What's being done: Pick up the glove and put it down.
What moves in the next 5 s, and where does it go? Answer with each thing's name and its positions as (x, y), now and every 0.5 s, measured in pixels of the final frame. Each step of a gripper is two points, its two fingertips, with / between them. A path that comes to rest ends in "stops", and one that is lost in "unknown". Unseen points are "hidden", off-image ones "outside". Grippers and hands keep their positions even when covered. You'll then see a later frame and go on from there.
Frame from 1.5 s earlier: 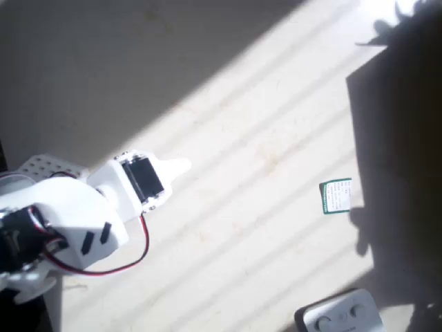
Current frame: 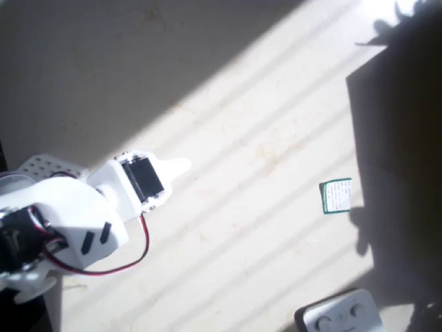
gripper: (184, 166)/(184, 166) (184, 166)/(184, 166) (192, 165)/(192, 165) (213, 163)/(213, 163) (341, 66)/(341, 66) outside outside outside outside outside outside

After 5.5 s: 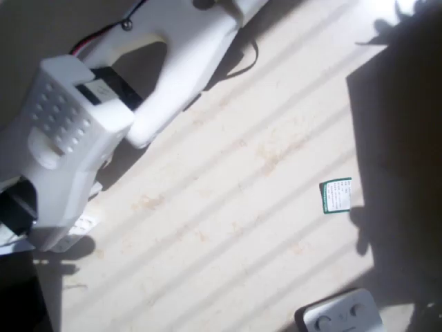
cream knit glove: hidden hidden (385, 6) (382, 64) (377, 160) (369, 218) (361, 217) (362, 218) stops
gripper: outside outside outside (390, 50)/(392, 49) (389, 199)/(390, 198) (355, 243)/(356, 243) (335, 233)/(336, 233) (335, 233)/(348, 231) (335, 240)/(381, 234) (353, 170)/(406, 147) (319, 99)/(364, 69)

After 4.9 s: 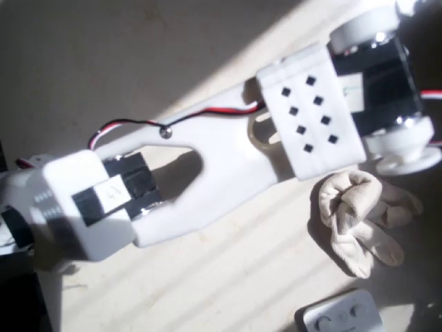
gripper: (325, 99)/(372, 68) (325, 96)/(368, 68) (329, 94)/(329, 94) (330, 94)/(330, 94) (341, 93)/(342, 93) (308, 126)/(308, 126) (229, 167)/(230, 167) (209, 172)/(209, 172) (197, 173)/(197, 173) stops

